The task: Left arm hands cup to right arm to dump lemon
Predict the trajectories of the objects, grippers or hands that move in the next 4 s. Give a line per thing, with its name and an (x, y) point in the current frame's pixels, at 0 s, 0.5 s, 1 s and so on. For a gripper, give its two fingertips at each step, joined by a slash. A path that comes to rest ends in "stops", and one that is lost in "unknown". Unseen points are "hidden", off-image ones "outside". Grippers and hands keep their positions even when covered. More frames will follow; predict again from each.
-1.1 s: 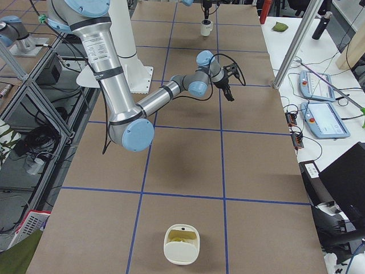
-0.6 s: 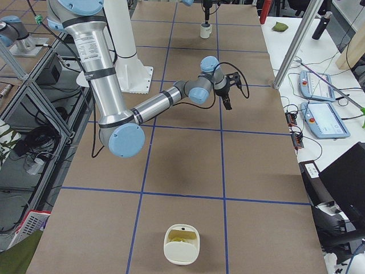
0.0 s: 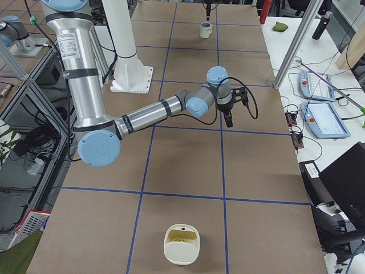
robot's left gripper: (208, 17)/(208, 22) (211, 9)/(210, 14) (211, 3)/(210, 8) (211, 0)/(211, 5) stops
robot's right gripper: (227, 112)/(230, 126) (216, 140)/(221, 157) (203, 160)/(211, 177) (197, 158)/(204, 175) (195, 156)/(202, 174) stops

